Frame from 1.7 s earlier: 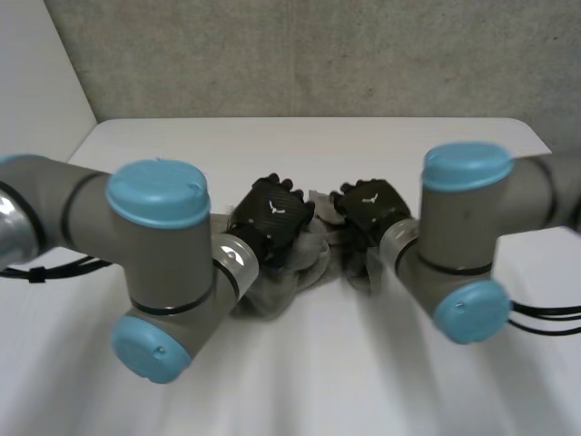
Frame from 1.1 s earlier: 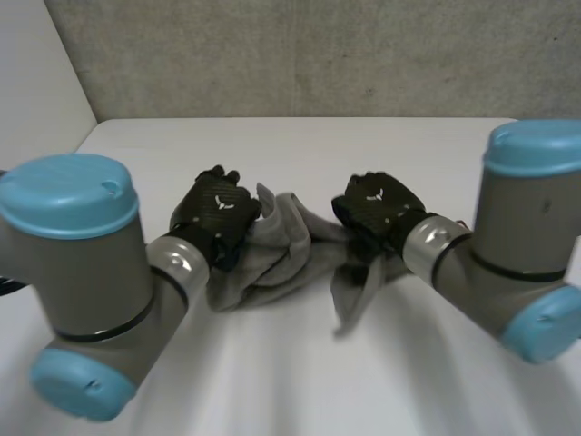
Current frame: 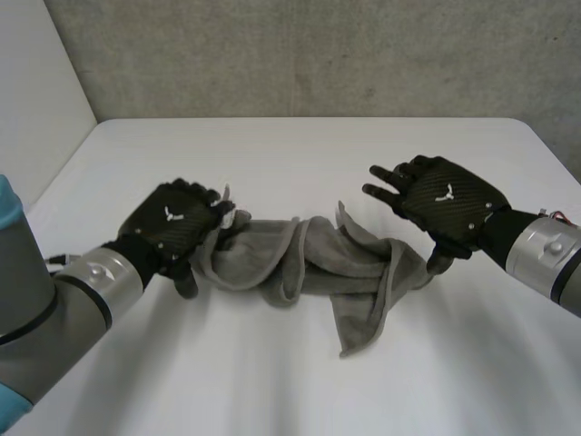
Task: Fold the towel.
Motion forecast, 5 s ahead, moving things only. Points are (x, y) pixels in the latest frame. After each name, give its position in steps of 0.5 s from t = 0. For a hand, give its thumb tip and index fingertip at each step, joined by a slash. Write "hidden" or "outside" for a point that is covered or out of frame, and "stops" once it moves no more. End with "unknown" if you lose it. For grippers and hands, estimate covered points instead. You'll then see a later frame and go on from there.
grey towel: (313, 265) (313, 265) (313, 265) (317, 259) (336, 239) (344, 257) (346, 273) (347, 274) (332, 213) (313, 136) (283, 82)
left robot hand: (189, 293)/(231, 206) (227, 287)/(257, 212) (265, 280)/(283, 218) (291, 273)/(298, 217) (265, 270)/(273, 196) (249, 279)/(259, 200) (244, 265)/(263, 190) (279, 272)/(295, 197) (248, 162)/(261, 112) (202, 18)/(211, 2) (153, 84)/(165, 44)
right robot hand: (432, 269)/(365, 188) (413, 261)/(364, 197) (395, 253)/(363, 206) (392, 241)/(376, 207) (447, 217)/(436, 186) (458, 221)/(442, 180) (409, 214)/(377, 127) (373, 253)/(332, 186) (401, 150)/(373, 109) (440, 14)/(431, 0) (402, 122)/(376, 72)

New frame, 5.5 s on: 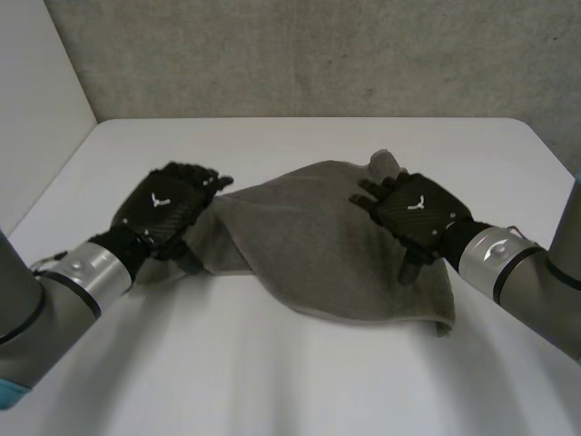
grey towel: (313, 241) (313, 241) (313, 241) (310, 236) (304, 205) (291, 120) (295, 200) (295, 209) (293, 166) (293, 168) (297, 233)
left robot hand: (198, 270)/(230, 180) (180, 289)/(197, 191) (194, 304)/(200, 224) (182, 273)/(188, 217) (160, 202)/(168, 168) (133, 57)/(141, 39) (172, 200)/(177, 172) (156, 163)/(166, 138) (154, 147)/(165, 120) (162, 190)/(176, 160) (149, 265)/(170, 234)
right robot hand: (405, 281)/(351, 198) (409, 322)/(372, 230) (423, 337)/(395, 243) (420, 315)/(398, 254) (428, 238)/(410, 211) (455, 53)/(443, 40) (424, 218)/(403, 191) (434, 165)/(413, 138) (428, 152)/(410, 122) (424, 187)/(405, 157) (448, 255)/(421, 227)

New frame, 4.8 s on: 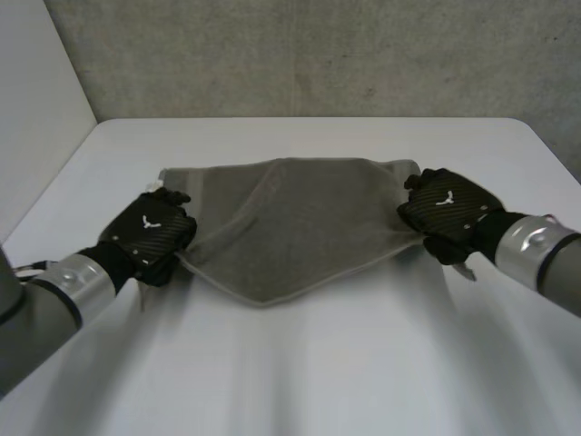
grey towel: (295, 223) (300, 249) (300, 230) (299, 228) (298, 235) (298, 235) (306, 236) (346, 241) (386, 245) (327, 247) (313, 249)
left robot hand: (172, 263)/(191, 234) (113, 266)/(139, 234) (169, 202)/(184, 181) (170, 191)/(191, 150) (152, 216)/(180, 150) (136, 255)/(161, 190) (124, 284)/(146, 221) (124, 275)/(148, 212) (125, 266)/(149, 203) (155, 228)/(169, 154) (202, 222)/(218, 145)
right robot hand: (427, 243)/(402, 214) (481, 272)/(450, 245) (436, 197)/(413, 170) (426, 188)/(403, 143) (445, 198)/(420, 132) (466, 245)/(440, 186) (490, 277)/(465, 223) (527, 243)/(509, 191) (563, 209)/(554, 159) (292, 247)/(272, 217) (307, 229)/(263, 153)

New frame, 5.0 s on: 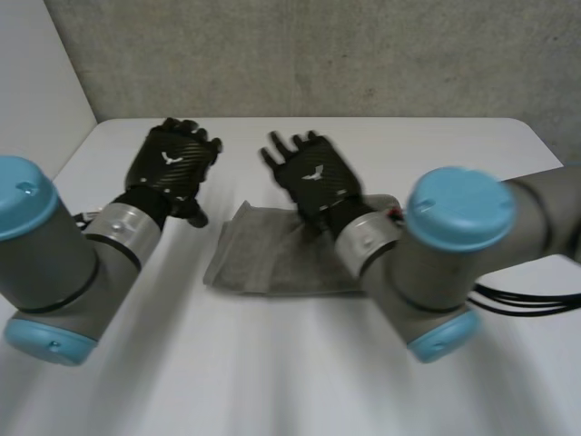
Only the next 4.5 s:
grey towel: (313, 249) (313, 249) (331, 249) (338, 259) (330, 263) (330, 263) (324, 271) stops
left robot hand: (202, 222)/(218, 145) (237, 253)/(251, 179) (243, 257)/(257, 183) (242, 255)/(255, 180) (242, 247)/(254, 172) (284, 251)/(301, 174) (286, 298)/(304, 231) (262, 279)/(269, 207) (233, 240)/(228, 159) (204, 202)/(186, 112)
right robot hand: (307, 229)/(263, 153) (392, 271)/(371, 226) (429, 248)/(416, 208) (370, 224)/(350, 179) (308, 302)/(282, 251) (371, 292)/(356, 203) (373, 304)/(353, 219) (389, 277)/(375, 191) (411, 239)/(408, 147) (434, 201)/(440, 104)

